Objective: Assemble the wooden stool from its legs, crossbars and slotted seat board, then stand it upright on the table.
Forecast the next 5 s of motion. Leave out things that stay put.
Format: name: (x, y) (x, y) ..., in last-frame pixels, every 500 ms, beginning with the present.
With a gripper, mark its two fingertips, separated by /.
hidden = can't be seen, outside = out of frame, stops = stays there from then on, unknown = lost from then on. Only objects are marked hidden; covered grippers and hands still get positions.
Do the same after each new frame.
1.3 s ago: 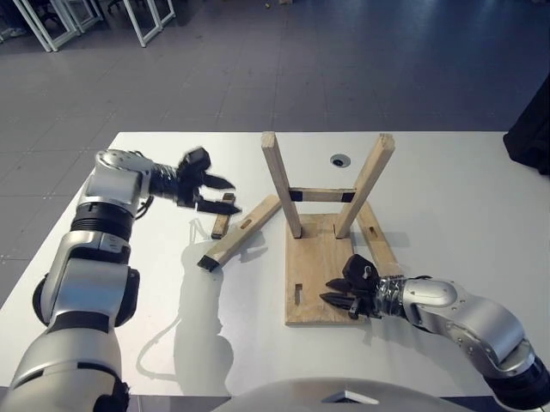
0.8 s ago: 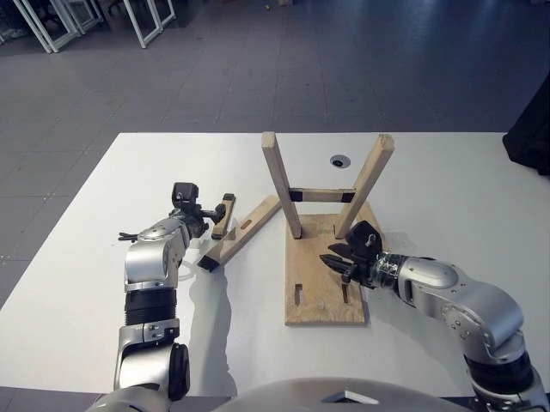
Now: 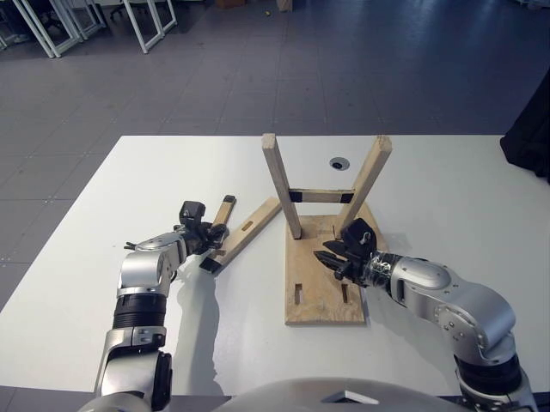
short wooden crossbar: (222, 216) (253, 179) (285, 142) (316, 105) (372, 118) (429, 132) (416, 180) (390, 207) (390, 203) (393, 198) (393, 198)
left gripper: (212, 227)/(226, 229) (241, 189)/(257, 195) (270, 152)/(287, 161) (298, 115)/(318, 127) (234, 113)/(261, 115) (171, 111)/(203, 103) (165, 150)/(197, 139) (181, 176)/(211, 166) (185, 176)/(214, 166) stops
right gripper: (313, 252)/(322, 244) (313, 183)/(325, 176) (312, 114)/(328, 108) (312, 45)/(331, 40) (376, 72)/(395, 64) (439, 99)/(460, 88) (422, 156)/(439, 148) (391, 186)/(405, 181) (391, 182)/(405, 177) (394, 177)/(409, 173) (394, 177)/(409, 172)

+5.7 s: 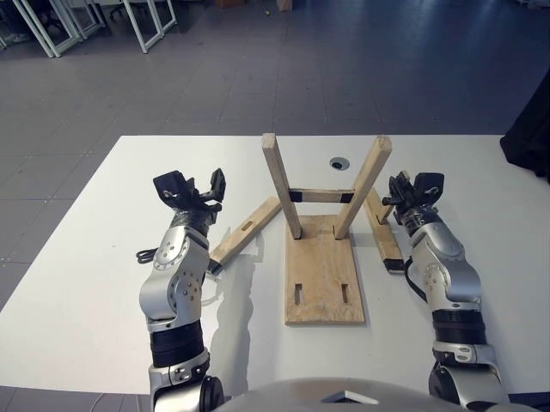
short wooden crossbar: (393, 197) (395, 200) (397, 203) (405, 205) (416, 207) (425, 209) (425, 209) (425, 209) (425, 209) (425, 209) (464, 181)
slotted wooden leg: (382, 228) (385, 230) (388, 233) (396, 235) (407, 237) (416, 239) (416, 239) (416, 239) (416, 239) (413, 239) (449, 210)
left gripper: (192, 178)/(220, 168) (196, 182)/(223, 172) (200, 186)/(226, 176) (200, 188)/(227, 178) (199, 189)/(225, 178) (198, 189)/(224, 178) (198, 188)/(225, 177) (193, 190)/(220, 179) (188, 200)/(216, 188) (194, 198)/(221, 187) (201, 193)/(227, 185)
right gripper: (391, 179)/(407, 175) (392, 181)/(408, 179) (394, 184)/(409, 183) (402, 176)/(423, 177) (415, 163)/(447, 165) (424, 147)/(465, 147) (419, 119)/(460, 110) (420, 142)/(462, 136) (390, 258)/(429, 255) (397, 253)/(421, 251) (439, 227)/(462, 225)

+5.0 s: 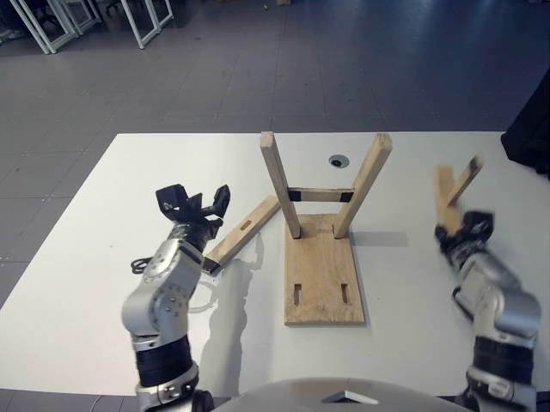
short wooden crossbar: (464, 181) hidden (327, 45) (329, 110) (331, 175) (333, 239) (327, 254) (325, 264) (332, 262) (338, 260) (342, 256)
slotted wooden leg: (449, 210) (348, 43) (234, 96) (247, 144) (261, 192) (275, 239) (267, 251) (268, 258) (275, 257) (282, 255) (287, 251)
wooden stool seat with two fitted legs: (325, 238) (325, 238) (325, 238) (325, 238) (325, 238) (325, 238) (325, 238) (322, 239) (325, 230) (328, 222) (329, 222)
left gripper: (201, 193)/(227, 185) (262, 121)/(277, 122) (295, 130)/(283, 128) (298, 163)/(292, 170) (302, 196)/(301, 212) (305, 229)/(309, 254) (298, 242)/(301, 268) (300, 250)/(301, 276) (306, 248)/(307, 274) (305, 243)/(308, 271) (276, 228)/(286, 259)
right gripper: (439, 227)/(462, 225) (345, 75)/(370, 68) (291, 175)/(309, 156) (311, 203)/(328, 183) (331, 230)/(347, 209) (352, 257)/(365, 236) (351, 272)/(371, 253) (345, 274)/(364, 254) (348, 270)/(373, 250) (351, 266)/(381, 246) (352, 264)/(383, 246)

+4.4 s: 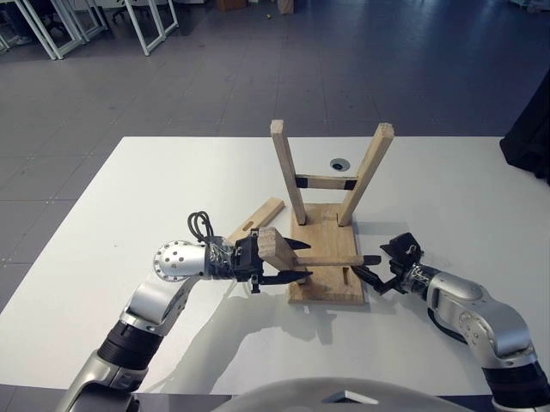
short wooden crossbar: (337, 261) (341, 257) (345, 252) (359, 250) (360, 251) (360, 251) (332, 258) stops
slotted wooden leg: (281, 256) (286, 252) (291, 248) (306, 249) (309, 252) (309, 252) (277, 251) (272, 255) stops
slotted wooden leg: (242, 233) (242, 233) (242, 233) (242, 233) (242, 233) (244, 237) (220, 220) (269, 58) (325, 76) (352, 76) (381, 103)
left gripper: (311, 246)/(313, 273) (282, 231)/(290, 262) (253, 216)/(267, 250) (217, 205)/(249, 231) (206, 243)/(238, 258) (219, 253)/(237, 264) (198, 241)/(220, 245) (241, 133)/(249, 133) (272, 149)/(284, 154) (262, 145)/(271, 148) (251, 146)/(258, 148)
right gripper: (351, 266)/(381, 246) (352, 265)/(383, 246) (354, 263)/(385, 246) (360, 260)/(393, 244) (361, 256)/(394, 240) (391, 265)/(427, 245) (385, 253)/(421, 236) (323, 112)/(344, 106) (302, 83)/(298, 91) (329, 70)/(327, 80) (355, 92)/(353, 98)

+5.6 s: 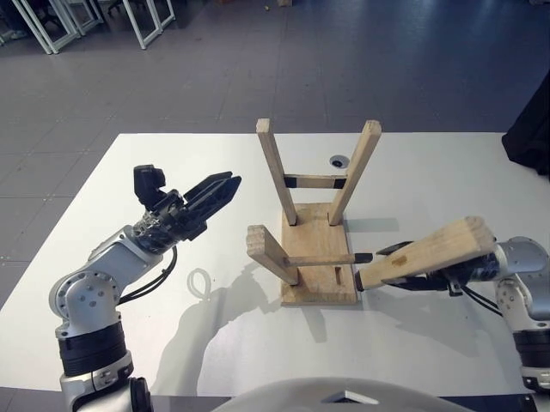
short wooden crossbar: (329, 260) (315, 259) (316, 259) (310, 244) (306, 230) (308, 222) (313, 214) (314, 212) stops
slotted wooden leg: (272, 255) (260, 250) (260, 251) (255, 233) (253, 217) (256, 208) (263, 197) (265, 194) (266, 193) stops
slotted wooden leg: (425, 254) (407, 251) (392, 259) (373, 251) (359, 236) (353, 224) (354, 218) (354, 215) stops
wooden stool seat with two fitted legs: (318, 221) (315, 221) (314, 221) (311, 211) (310, 201) (314, 195) (322, 188) (324, 187) stops
left gripper: (232, 173)/(242, 178) (239, 173)/(248, 180) (240, 172)/(249, 178) (213, 161)/(223, 165) (200, 103)/(224, 103) (226, 54)/(265, 51) (308, 138)/(337, 137) (312, 145)/(332, 149) (276, 89)/(296, 92) (240, 33)/(261, 35) (278, 83)/(296, 84)
right gripper: (382, 282)/(376, 253) (363, 275)/(360, 246) (352, 280)/(351, 252) (337, 268)/(341, 242) (327, 253)/(338, 231) (323, 244)/(339, 224) (325, 236)/(342, 218) (325, 233)/(342, 215) stops

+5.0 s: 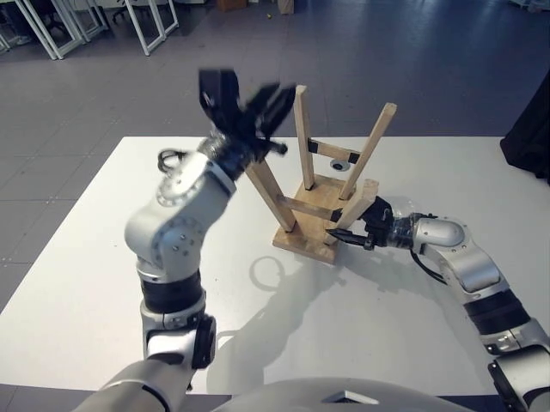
short wooden crossbar: (313, 209) (320, 196) (320, 196) (320, 196) (307, 196) (288, 187) (265, 166) (260, 161) (260, 161) (252, 179) (243, 196)
slotted wooden leg: (268, 191) (277, 179) (277, 179) (277, 179) (266, 176) (260, 164) (265, 140) (266, 136) (266, 136) (255, 153) (244, 171)
slotted wooden leg: (352, 211) (360, 196) (360, 196) (360, 196) (343, 200) (309, 196) (253, 180) (242, 177) (242, 177) (235, 194) (229, 212)
wooden stool seat with two fitted legs: (325, 185) (329, 172) (329, 172) (329, 172) (327, 173) (325, 176) (325, 181) (325, 182) (325, 182) (322, 194) (319, 207)
left gripper: (278, 83)/(296, 84) (125, 0)/(159, 0) (171, 152)/(188, 152) (177, 145)/(194, 145) (169, 149)/(185, 149) (163, 151)/(179, 153) (166, 144)/(182, 152) (188, 141)/(204, 156) (214, 139)/(232, 161) (223, 157)/(230, 173) (228, 175)/(223, 185)
right gripper: (325, 230)/(341, 211) (352, 238)/(356, 215) (380, 77)/(417, 65) (350, 82)/(385, 83) (342, 147)/(369, 133) (334, 204)/(354, 178) (318, 230)/(333, 202) (330, 220)/(342, 192) (349, 200)/(358, 174) (344, 197)/(348, 178) (335, 198)/(336, 186)

